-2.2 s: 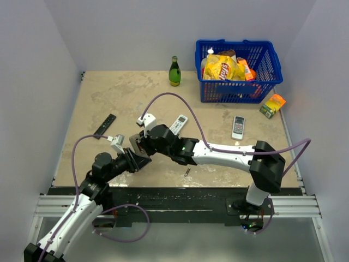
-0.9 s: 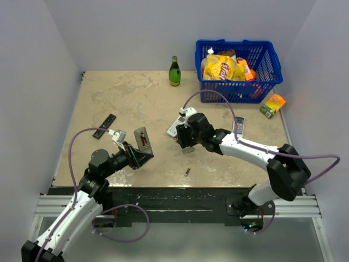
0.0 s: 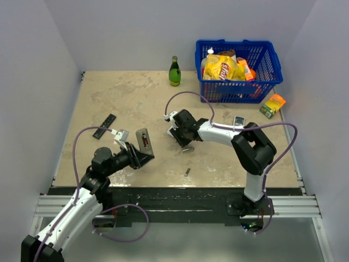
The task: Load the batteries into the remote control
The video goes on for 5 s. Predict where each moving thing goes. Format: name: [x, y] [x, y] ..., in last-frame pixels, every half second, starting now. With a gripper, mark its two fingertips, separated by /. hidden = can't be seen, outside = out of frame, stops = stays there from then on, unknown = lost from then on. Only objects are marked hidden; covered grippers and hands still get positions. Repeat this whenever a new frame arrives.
grey remote control: [145, 142] [145, 143] [146, 144] [146, 143] [147, 143] [148, 145] [151, 147] stops
small battery: hidden hidden hidden [156, 145] [148, 141] hidden hidden hidden hidden hidden [153, 146]
small battery: [144, 141] [145, 141] [145, 143] [145, 141] [146, 141] [147, 143] [149, 144] [149, 144] [149, 144] hidden [151, 147]
robot's left gripper: [151, 155]/[153, 155] [151, 154]/[154, 155] [152, 156]/[155, 156] [153, 153]/[155, 155] [153, 153]/[155, 154] [154, 155]/[156, 156] [157, 157]/[160, 158] [160, 158]/[162, 158] stops
robot's right gripper: [180, 143]/[183, 141] [182, 145]/[183, 144] [175, 140]/[175, 140] [159, 149]/[160, 149] [151, 149]/[151, 149] [149, 148]/[149, 147] [149, 148]/[150, 148] [150, 149]/[151, 148] [149, 149]/[152, 147] [148, 149]/[153, 145] [159, 141]/[170, 132]

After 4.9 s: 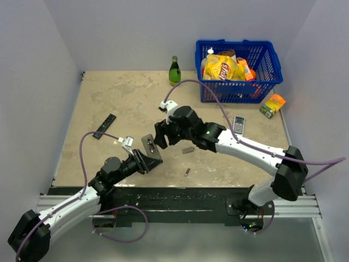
grey remote control: [152, 148] [154, 148] [155, 148] [155, 148] [154, 148] [153, 148] [153, 147] [150, 143] [148, 141] [147, 140] [144, 139]
small battery: [152, 146] [154, 146] [155, 146] [155, 146] [154, 145] [153, 145] [153, 144] [150, 141] [149, 139] [148, 138] [146, 137]
small battery: [151, 147] [153, 146] [153, 146] [153, 146] [152, 146] [151, 145] [151, 145] [148, 141] [147, 139] [147, 138] [144, 137]
robot's left gripper: [160, 160]/[162, 160] [162, 160]/[164, 161] [163, 161]/[164, 161] [163, 161]/[165, 162] [163, 160]/[165, 161] [163, 160]/[165, 161] [162, 160]/[164, 162] [156, 154]/[159, 155] [155, 153]/[158, 155] [154, 152]/[157, 154] [149, 150]/[152, 152]
robot's right gripper: [155, 141]/[165, 134] [156, 152]/[164, 141] [153, 151]/[159, 141] [154, 152]/[158, 144] [153, 150]/[156, 145] [151, 149]/[153, 144] [151, 144]/[157, 135] [169, 136]/[181, 130] [180, 147]/[193, 142] [183, 151]/[193, 148] [181, 151]/[191, 149]

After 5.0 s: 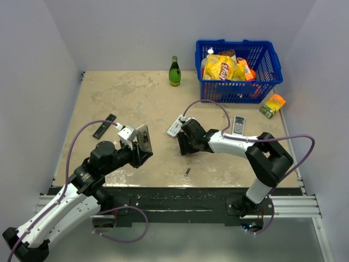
grey battery cover: hidden [184, 148] [184, 148] [183, 148] [183, 148] hidden hidden hidden [187, 149] [188, 149] [183, 139]
robot's left gripper: [149, 150]/[152, 152] [148, 150]/[152, 152] [148, 149]/[151, 152] [148, 149]/[151, 152] [148, 149]/[151, 151] [148, 149]/[151, 152] [147, 149]/[151, 151] [147, 149]/[151, 151] [147, 149]/[151, 151] [148, 149]/[151, 152] [155, 155]/[158, 157]
robot's right gripper: [181, 151]/[191, 149] [177, 141]/[188, 137] [180, 142]/[190, 141] [178, 143]/[188, 141] [181, 144]/[192, 141] [180, 146]/[190, 142] [181, 147]/[191, 143] [183, 149]/[192, 146] [183, 143]/[190, 142] [185, 143]/[189, 142] [181, 127]/[185, 127]

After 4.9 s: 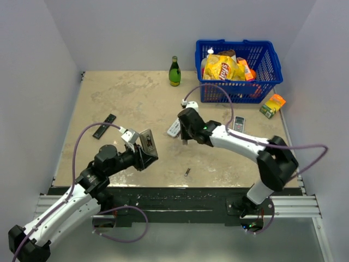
grey battery cover: [185, 140] [166, 129] [160, 133] [153, 142] [153, 142] [152, 142] [151, 142] [152, 144] [151, 144] [152, 145] [154, 146]
robot's left gripper: [154, 154]/[157, 156] [158, 151]/[161, 153] [159, 152]/[162, 153] [159, 152]/[162, 153] [159, 151]/[162, 153] [159, 152]/[162, 153] [159, 153]/[161, 155] [159, 156]/[161, 157] [160, 155]/[162, 156] [161, 155]/[163, 157] [163, 158]/[165, 160]
robot's right gripper: [182, 133]/[186, 132] [164, 120]/[168, 118] [156, 131]/[160, 128] [149, 137]/[153, 134] [150, 134]/[154, 131] [148, 137]/[152, 134] [146, 138]/[150, 134] [146, 139]/[150, 136] [145, 142]/[154, 136] [144, 138]/[159, 126] [150, 136]/[159, 124]

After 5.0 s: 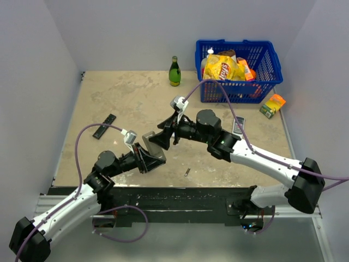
grey remote control: [154, 146] [154, 147] [154, 147] [153, 147] [155, 148] [156, 150] [174, 150] [193, 150] [203, 153] stops
robot's left gripper: [163, 158]/[165, 160] [164, 159]/[165, 161] [164, 160]/[165, 163] [163, 157]/[165, 159] [163, 157]/[165, 159] [161, 160]/[164, 161] [155, 155]/[165, 158] [141, 146]/[156, 147] [109, 136]/[128, 135] [96, 140]/[115, 135] [78, 146]/[95, 137]
robot's right gripper: [149, 139]/[157, 126] [149, 140]/[152, 134] [149, 140]/[150, 137] [151, 141]/[159, 129] [145, 142]/[158, 133] [147, 146]/[155, 141] [158, 143]/[167, 139] [191, 136]/[200, 134] [196, 147]/[205, 145] [198, 136]/[216, 134] [239, 115]/[259, 123]

